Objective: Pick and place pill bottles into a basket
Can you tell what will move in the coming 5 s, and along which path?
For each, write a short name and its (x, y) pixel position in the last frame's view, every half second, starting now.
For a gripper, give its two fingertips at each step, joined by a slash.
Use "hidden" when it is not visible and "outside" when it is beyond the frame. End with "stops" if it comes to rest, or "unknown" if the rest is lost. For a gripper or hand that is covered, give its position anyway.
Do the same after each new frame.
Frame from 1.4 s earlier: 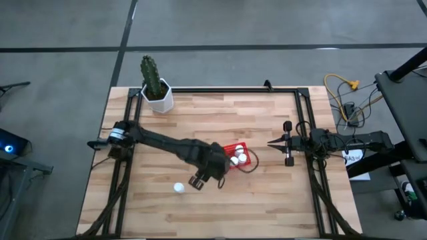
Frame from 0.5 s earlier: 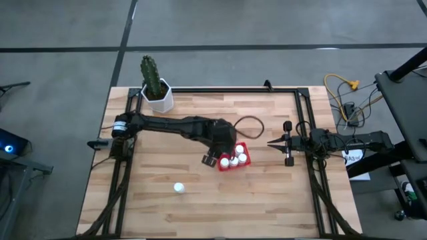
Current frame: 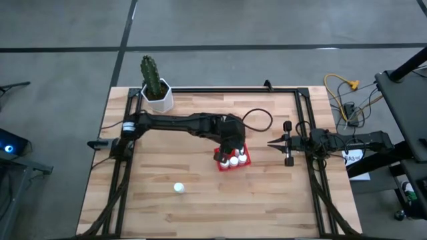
robot's left gripper: (238, 138)/(236, 145) (236, 141)/(234, 148) (234, 143)/(232, 150) (234, 145)/(232, 151) (235, 145)/(233, 152) (236, 145)/(235, 152) (236, 148)/(234, 154) (237, 148)/(235, 154) (237, 147)/(235, 155) (240, 145)/(237, 154) (235, 143)/(233, 152)

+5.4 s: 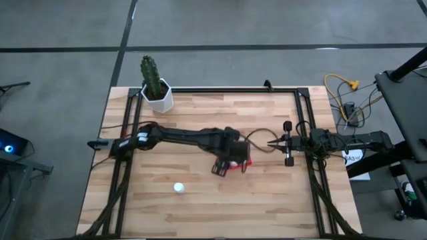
robot's left gripper: (232, 150)/(229, 160) (216, 171)/(212, 180) (195, 175)/(191, 184) (187, 183)/(184, 193) (181, 183)/(179, 193) (184, 186)/(181, 195) (184, 187)/(182, 196) (185, 186)/(183, 194) (197, 173)/(195, 180) (220, 158)/(217, 166) (225, 148)/(223, 155)

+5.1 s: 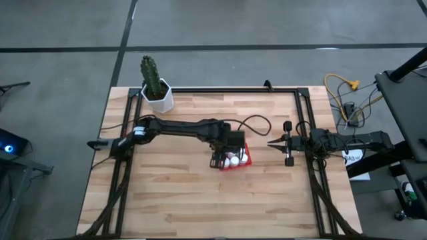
robot's left gripper: (225, 146)/(224, 153) (225, 144)/(223, 151) (224, 146)/(223, 153) (224, 146)/(223, 154) (226, 145)/(224, 154) (225, 141)/(223, 150) (227, 137)/(225, 147) (228, 137)/(227, 147) (199, 123)/(201, 133) (162, 116)/(165, 126) (149, 116)/(151, 126)

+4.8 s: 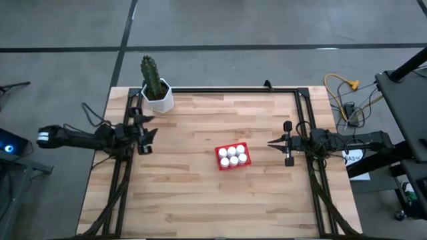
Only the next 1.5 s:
robot's left gripper: (153, 117)/(156, 127) (145, 117)/(148, 127) (159, 122)/(162, 132) (161, 117)/(166, 125)

